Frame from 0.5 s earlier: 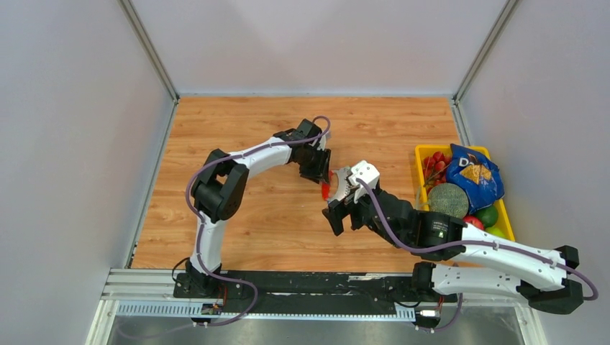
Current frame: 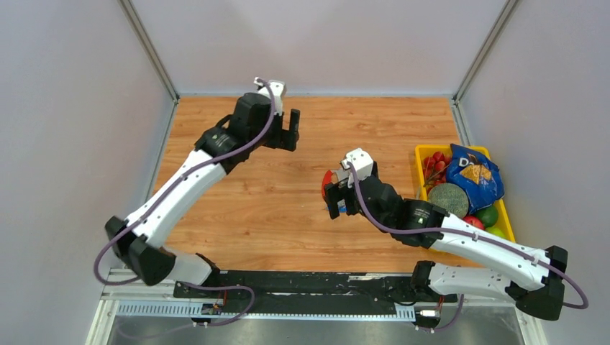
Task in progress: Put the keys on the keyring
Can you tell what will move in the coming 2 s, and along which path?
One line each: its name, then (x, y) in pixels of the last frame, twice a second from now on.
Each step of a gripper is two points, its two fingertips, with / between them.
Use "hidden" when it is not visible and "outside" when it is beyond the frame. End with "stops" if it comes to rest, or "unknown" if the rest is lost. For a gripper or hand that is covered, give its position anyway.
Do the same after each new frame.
robot's left gripper: (270, 130)/(297, 137) (240, 149)/(269, 156) (237, 158)/(265, 165) (242, 148)/(271, 154) (244, 141)/(273, 147)
robot's right gripper: (325, 197)/(353, 183) (326, 175)/(357, 165) (336, 158)/(369, 155) (359, 142)/(390, 143) (354, 138)/(385, 139)

